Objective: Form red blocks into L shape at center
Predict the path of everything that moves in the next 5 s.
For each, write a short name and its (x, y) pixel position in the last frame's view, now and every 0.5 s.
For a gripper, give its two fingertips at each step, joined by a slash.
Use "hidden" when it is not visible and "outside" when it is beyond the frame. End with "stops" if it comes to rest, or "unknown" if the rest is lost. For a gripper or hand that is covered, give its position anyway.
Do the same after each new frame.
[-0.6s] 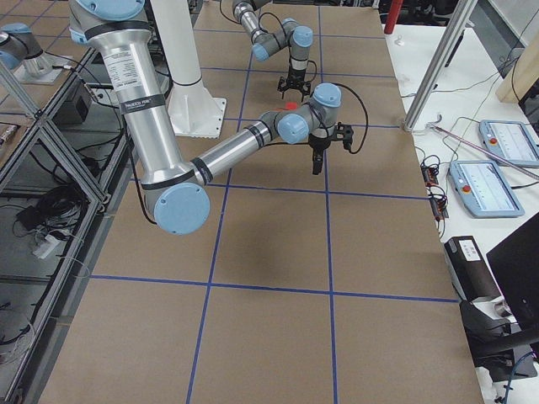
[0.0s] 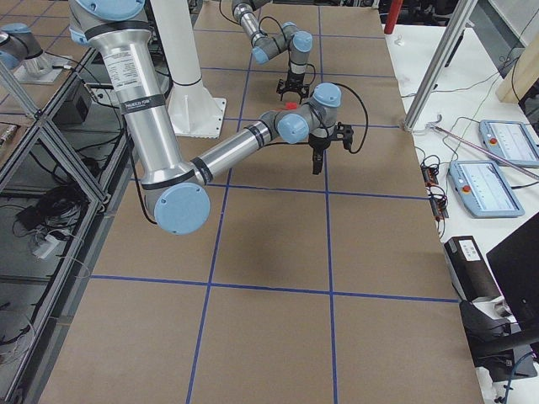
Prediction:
robot's left gripper: (281, 99)/(298, 102) (280, 99)/(297, 102) (279, 99)/(296, 102) (277, 99)/(294, 103) (275, 99)/(292, 103) (273, 100)/(290, 104) (272, 101)/(289, 105) (271, 101)/(288, 105) (269, 96)/(286, 100) (267, 75)/(283, 81) (274, 47)/(285, 54)
robot's right gripper: (315, 154)/(315, 173) (315, 154)/(315, 173) (315, 155)/(315, 173) (315, 155)/(315, 174) (315, 155)/(315, 174) (315, 155)/(315, 174) (315, 155)/(315, 174) (315, 155)/(315, 174) (315, 155)/(315, 174) (318, 159)/(318, 178) (328, 171)/(329, 191)

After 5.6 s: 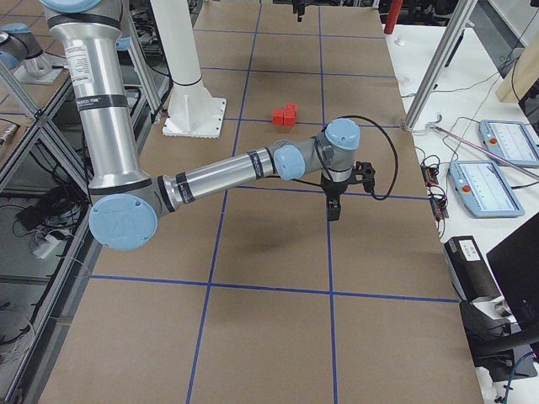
robot's left gripper: (293, 11)/(297, 19) outside/(300, 3) outside stops
robot's right gripper: (329, 196)/(331, 220) (331, 221)/(335, 247) (329, 229)/(333, 256) (326, 232)/(329, 259) (321, 238)/(323, 266) (320, 239)/(322, 267) (320, 237)/(323, 264) (322, 234)/(324, 262) stops

